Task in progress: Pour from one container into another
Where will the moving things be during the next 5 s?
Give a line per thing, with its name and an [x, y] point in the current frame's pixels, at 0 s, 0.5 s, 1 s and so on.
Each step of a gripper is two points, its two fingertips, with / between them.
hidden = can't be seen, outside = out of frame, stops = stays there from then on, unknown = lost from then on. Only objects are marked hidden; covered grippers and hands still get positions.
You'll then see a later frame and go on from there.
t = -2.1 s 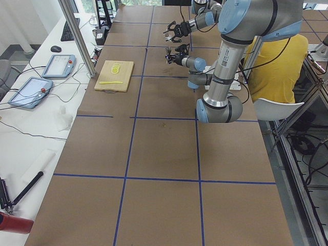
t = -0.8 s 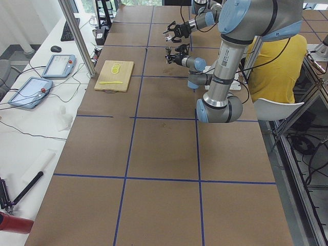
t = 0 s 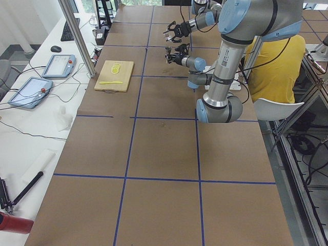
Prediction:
small steel jigger: [168, 54] [166, 55] [165, 55] [163, 59] [162, 74] [160, 89] [162, 100] [164, 112] [166, 124] [168, 123] [170, 121]
small clear glass: [168, 36] [167, 35] [166, 33] [164, 31] [162, 29] stops
robot's left gripper: [166, 57]/[168, 56] [166, 56]/[168, 55] [163, 54]/[165, 53] [160, 61]/[162, 60] [158, 69]/[160, 67] [157, 91]/[158, 89] [157, 115]/[159, 113] [159, 124]/[160, 121] [163, 127]/[164, 124] [167, 127]/[168, 124] [168, 123]/[169, 121]
robot's right gripper: [165, 41]/[163, 34] [165, 41]/[163, 35] [164, 38]/[163, 33] [160, 35]/[160, 31] [157, 33]/[157, 29] stops

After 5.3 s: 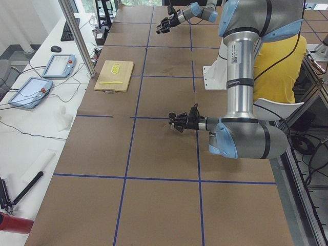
robot's left gripper: [169, 123]/[170, 120] [170, 124]/[171, 122] [171, 124]/[172, 122] [171, 124]/[172, 121] [171, 124]/[172, 121] [171, 124]/[172, 121] [171, 124]/[172, 121] [171, 125]/[174, 120] [171, 127]/[176, 117] [171, 125]/[176, 114] [171, 123]/[175, 112]

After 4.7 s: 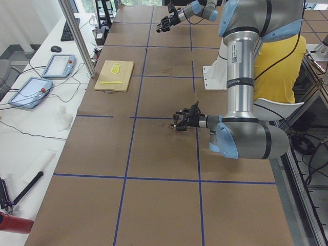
small clear glass: [159, 28] [159, 28] [159, 28] [159, 29] [160, 29] [160, 30] [160, 32] [159, 34] [159, 36] [159, 38] [159, 39]
robot's left gripper: [171, 124]/[176, 113] [171, 123]/[175, 111] [171, 124]/[176, 112] [169, 127]/[175, 115] [162, 145]/[170, 134] [145, 158]/[153, 147] [131, 162]/[139, 147] [135, 157]/[138, 140] [137, 159]/[141, 142] [133, 178]/[141, 162] [133, 179]/[141, 163]
robot's right gripper: [156, 32]/[156, 28] [156, 32]/[156, 28] [156, 32]/[156, 29] [156, 33]/[156, 29] [156, 33]/[156, 30] [157, 35]/[156, 31] [156, 37]/[156, 33] [156, 39]/[156, 35] [156, 41]/[156, 37] [156, 42]/[156, 38] [156, 43]/[156, 40]

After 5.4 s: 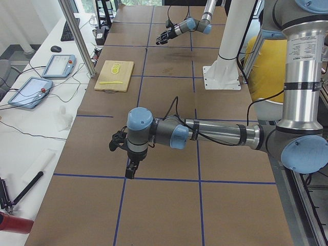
small clear glass: [159, 40] [162, 40] [166, 40] [168, 40] [169, 41] stops
robot's right gripper: [156, 45]/[156, 41] [159, 40]/[159, 37] [163, 42]/[163, 39] [166, 44]/[166, 41] [167, 45]/[167, 42] stops

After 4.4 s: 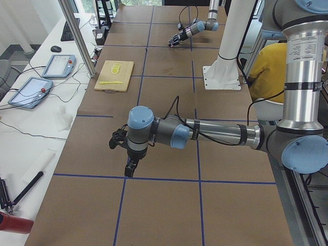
robot's left gripper: [131, 175]/[139, 159] [131, 175]/[139, 159] [131, 175]/[139, 159] [131, 175]/[139, 159] [131, 175]/[139, 159] [131, 175]/[139, 159] [130, 176]/[139, 160] [130, 175]/[138, 160] [126, 174]/[135, 158] [128, 170]/[136, 153] [130, 169]/[137, 152]
robot's right gripper: [168, 47]/[168, 44] [168, 47]/[168, 44] [169, 47]/[169, 44] [169, 47]/[169, 43] [171, 45]/[171, 40] [175, 39]/[174, 35] [177, 35]/[175, 30] [172, 27]/[170, 23] [162, 18]/[161, 13] [160, 6]/[159, 2] [164, 3]/[163, 0]

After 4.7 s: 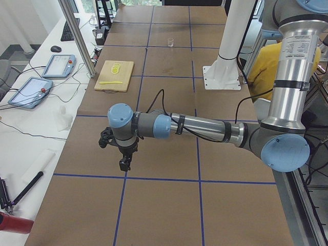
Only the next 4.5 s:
robot's left gripper: [129, 169]/[135, 152] [131, 169]/[138, 152] [129, 167]/[137, 150] [129, 164]/[138, 148] [130, 164]/[139, 147] [130, 164]/[139, 147] [133, 166]/[141, 149] [139, 171]/[147, 154] [144, 171]/[150, 153] [144, 169]/[150, 152]

